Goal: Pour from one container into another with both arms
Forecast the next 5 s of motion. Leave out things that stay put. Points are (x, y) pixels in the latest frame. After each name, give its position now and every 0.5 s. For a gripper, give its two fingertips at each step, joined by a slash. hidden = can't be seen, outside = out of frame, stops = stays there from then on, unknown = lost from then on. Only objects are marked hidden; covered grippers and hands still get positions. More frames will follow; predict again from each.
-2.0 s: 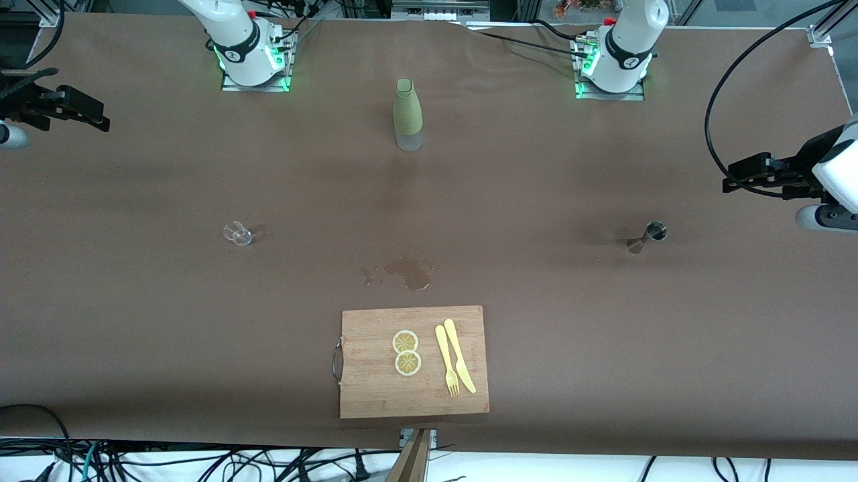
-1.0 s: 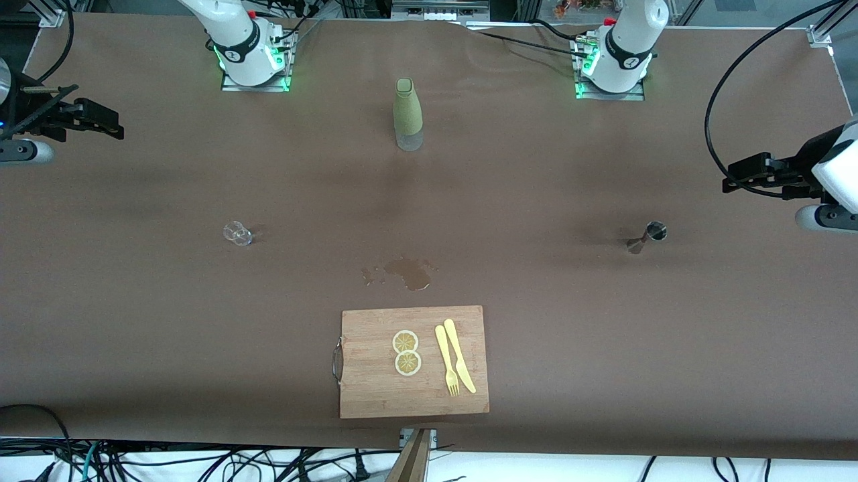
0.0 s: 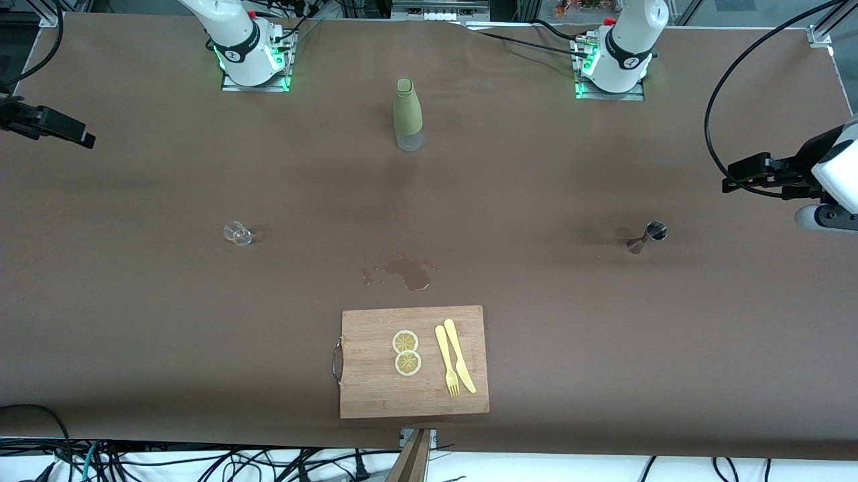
robot's left gripper: (725, 186)/(780, 192) (730, 187)/(785, 192) (766, 186)/(813, 197) (763, 180)/(783, 214) (735, 190)/(737, 230) (712, 208)/(710, 247) (693, 210)/(699, 247) (672, 214)/(681, 247) (654, 218)/(663, 251) (641, 220)/(650, 253) (636, 221)/(644, 254)
robot's right gripper: (40, 135)/(90, 143) (16, 130)/(61, 144) (18, 133)/(65, 140) (28, 132)/(78, 131) (52, 152)/(109, 149) (82, 193)/(120, 177) (99, 218)/(118, 188) (147, 248)/(151, 211) (184, 263)/(187, 227) (218, 248)/(221, 214) (234, 250)/(240, 217)

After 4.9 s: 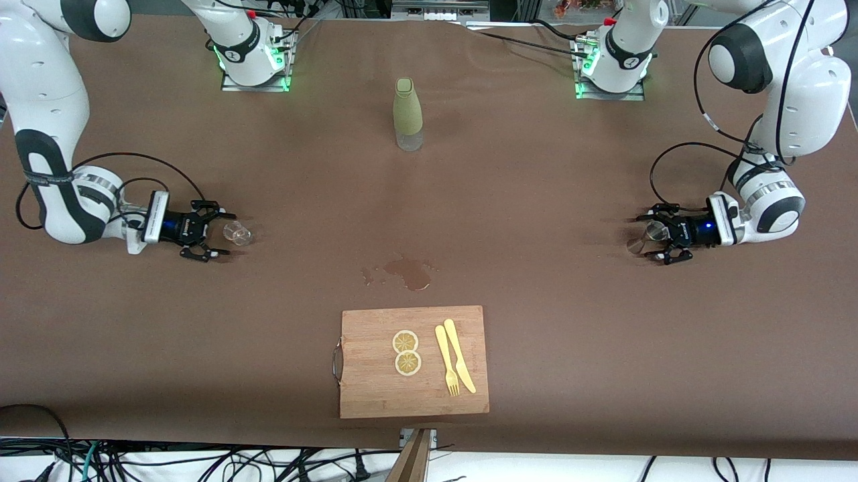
small clear glass: (239, 234) (239, 234) (240, 234) (251, 233) (281, 239) (330, 246) (388, 241) (404, 234) (420, 226) (431, 220) (433, 220)
metal jigger: (648, 237) (648, 237) (648, 237) (647, 237) (645, 234) (643, 235) (627, 241) (562, 257) (504, 262) (469, 261) (453, 258)
robot's left gripper: (637, 221)/(645, 254) (635, 223)/(642, 252) (636, 225)/(642, 251) (635, 231)/(638, 245) (636, 234)/(637, 241) (635, 235)/(637, 242) (620, 241)/(622, 248) (554, 260)/(554, 269) (492, 261)/(493, 269) (464, 260)/(464, 269) (446, 257)/(446, 265)
robot's right gripper: (229, 250)/(234, 218) (243, 250)/(249, 219) (254, 244)/(256, 230) (268, 235)/(268, 231) (302, 239)/(302, 234) (348, 244)/(347, 238) (410, 243)/(409, 237) (414, 242)/(414, 236) (430, 230)/(431, 224) stops

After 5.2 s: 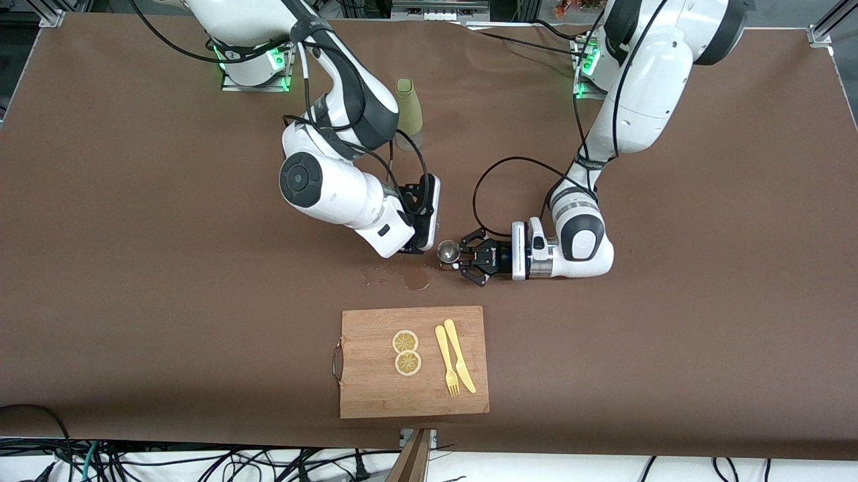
small clear glass: (433, 221) (431, 229) (433, 236) (439, 239) (441, 241) (441, 242) (441, 242) (442, 242) (435, 241) (390, 244) (338, 244)
metal jigger: (448, 256) (446, 255) (445, 255) (445, 256) (445, 257) (445, 257) (445, 257) (445, 257) (445, 258) (459, 268) (497, 268)
robot's left gripper: (442, 254)/(441, 262) (438, 252)/(438, 260) (438, 252)/(438, 260) (439, 255)/(439, 264) (438, 256)/(438, 265) (438, 257)/(438, 265) (438, 257)/(438, 265) (438, 257)/(439, 265) (438, 257)/(439, 265) (445, 263)/(445, 271) (487, 273)/(487, 282)
robot's right gripper: (430, 231)/(431, 225) (422, 239)/(423, 234) (417, 252)/(418, 246) (428, 245)/(429, 240) (428, 247)/(429, 242) (427, 252)/(429, 247) (425, 255)/(426, 249) (426, 255)/(427, 250) (426, 257)/(427, 252) (404, 250)/(405, 244) (340, 249)/(340, 243)

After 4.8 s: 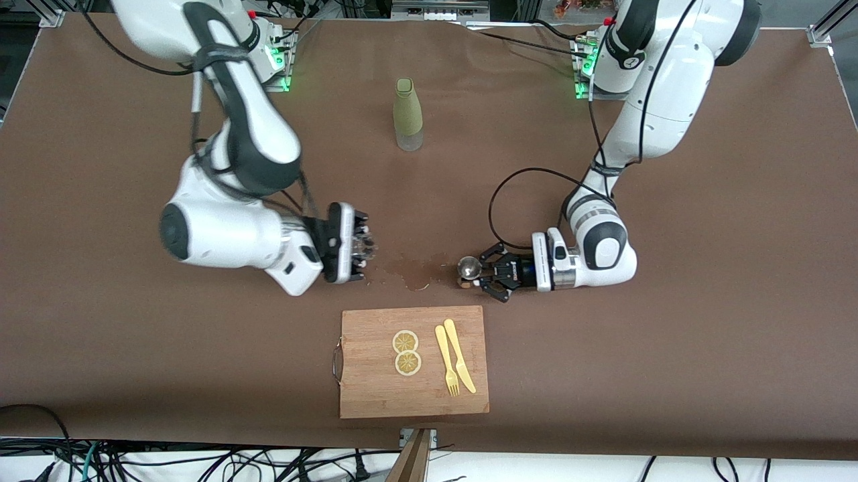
small clear glass: (363, 246) (312, 242) (262, 236) (266, 229) stops
metal jigger: (468, 273) (527, 263) (585, 253) (623, 239) (648, 232) stops
robot's left gripper: (461, 272)/(462, 280) (520, 268)/(520, 276) (577, 252)/(577, 259) (618, 237)/(618, 245) (640, 232)/(641, 240) (643, 231)/(644, 238) (645, 229)/(646, 244) (686, 230)/(689, 265) (725, 221)/(731, 251) (719, 215)/(742, 233) (717, 188)/(759, 204)
robot's right gripper: (373, 251)/(374, 245) (320, 246)/(319, 241) (285, 236)/(284, 231) (288, 225)/(287, 221) (285, 226)/(283, 220) (277, 242)/(271, 214) (237, 243)/(229, 209) (181, 221)/(170, 181) (124, 186)/(125, 144) (64, 153)/(95, 124) (33, 140)/(86, 134)

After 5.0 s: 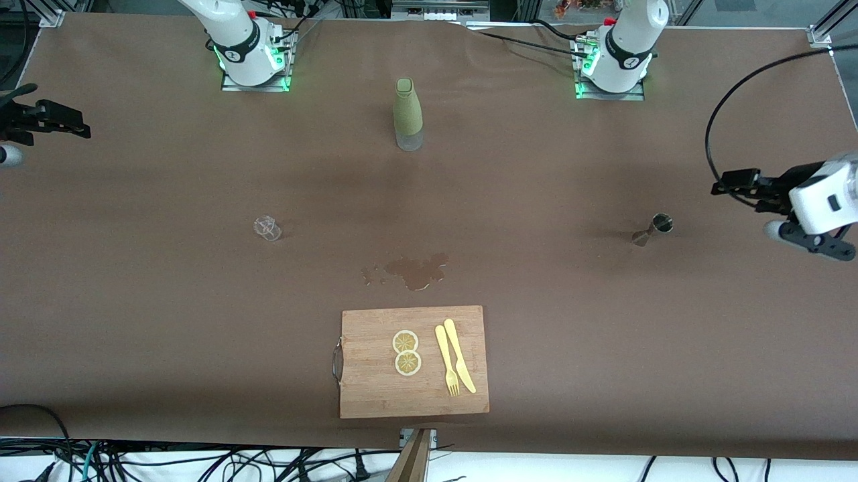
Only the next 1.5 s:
robot's left gripper: (715, 189)/(756, 205) (755, 167)/(811, 185) (730, 165)/(787, 171) (742, 155)/(800, 159)
robot's right gripper: (34, 140)/(86, 133) (48, 146)/(103, 146) (58, 152)/(111, 154) (53, 145)/(107, 147)

